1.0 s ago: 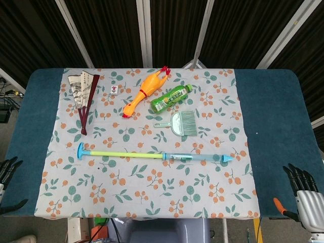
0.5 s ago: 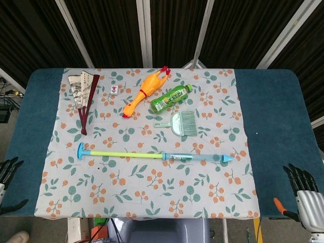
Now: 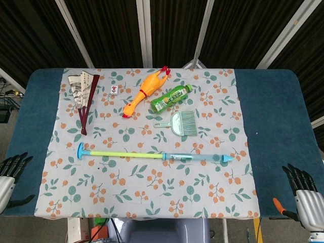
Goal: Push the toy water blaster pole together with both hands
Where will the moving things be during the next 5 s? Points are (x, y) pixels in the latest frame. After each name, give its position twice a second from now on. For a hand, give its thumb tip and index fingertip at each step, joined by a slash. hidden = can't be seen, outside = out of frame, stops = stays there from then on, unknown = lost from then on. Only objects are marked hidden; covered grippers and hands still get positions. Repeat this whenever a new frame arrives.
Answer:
blue and green toy water blaster: (155, 155) (155, 155) (155, 155) (155, 155) (155, 155) (156, 156) (156, 156) (165, 158) (170, 162) stops
left robot hand: (34, 195)/(33, 157) (60, 172)/(65, 145) (85, 153)/(87, 139) (88, 151)/(90, 140) (87, 155)/(88, 147) (90, 157)/(91, 149) (89, 157)/(90, 150) (96, 158)/(97, 151) (99, 160)/(100, 154) stops
right robot hand: (274, 198)/(282, 167) (274, 199)/(282, 167) (273, 199)/(281, 168) (273, 200)/(282, 168) (274, 200)/(282, 168) (274, 200)/(282, 168) (274, 199)/(282, 168) (263, 197)/(269, 165) (239, 178)/(240, 147) (236, 171)/(234, 143) (238, 171)/(236, 149)

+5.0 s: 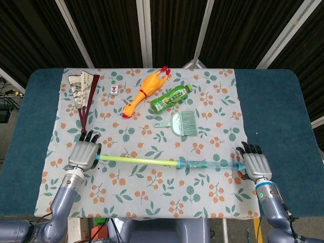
left robot hand: (97, 160)/(98, 154) (98, 159)/(99, 154) (98, 160)/(99, 155) (98, 161)/(99, 155) (100, 161)/(101, 155) (104, 161)/(106, 155) (113, 160)/(114, 154) (121, 161)/(123, 155) (127, 163)/(128, 156) (127, 169)/(132, 155) (115, 174)/(122, 147)
right robot hand: (238, 171)/(236, 149) (238, 171)/(238, 158) (236, 172)/(236, 161) (235, 172)/(236, 164) (233, 169)/(234, 161) (227, 168)/(227, 158) (216, 167)/(214, 157) (210, 167)/(209, 158) (208, 168)/(207, 160) (209, 170)/(206, 159) (219, 172)/(214, 147)

